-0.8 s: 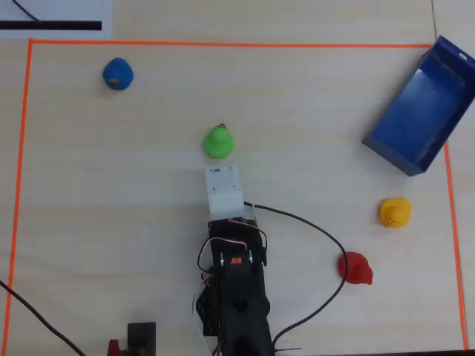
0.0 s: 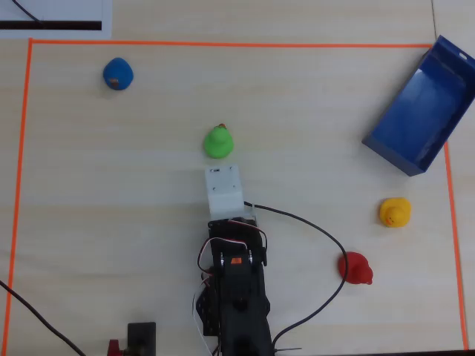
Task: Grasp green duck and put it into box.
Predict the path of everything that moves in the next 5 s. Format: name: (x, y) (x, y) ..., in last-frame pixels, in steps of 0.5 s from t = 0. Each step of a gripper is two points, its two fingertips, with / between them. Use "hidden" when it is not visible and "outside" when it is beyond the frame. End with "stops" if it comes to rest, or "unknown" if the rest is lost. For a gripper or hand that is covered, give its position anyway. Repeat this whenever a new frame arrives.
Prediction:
gripper: (232, 220)/(231, 220) (232, 220)/(231, 220) (232, 220)/(231, 220) (232, 220)/(231, 220) (233, 200)/(233, 200) (205, 125)/(205, 125) (231, 129)/(185, 135) (237, 127)/(192, 130) (247, 141)/(204, 140) (240, 139)/(225, 139) (258, 116)/(252, 115)

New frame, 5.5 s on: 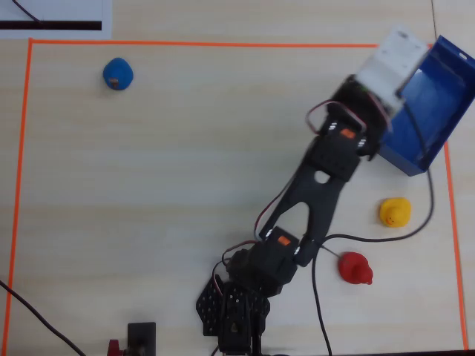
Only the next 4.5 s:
gripper: (371, 86)/(366, 81) (451, 99)/(448, 94) (440, 102)/(437, 97) (429, 111)/(419, 102) (442, 94)/(423, 62) (274, 101)/(274, 101) (229, 209)/(229, 209) (232, 222)/(232, 222) (232, 220)/(224, 221) unknown

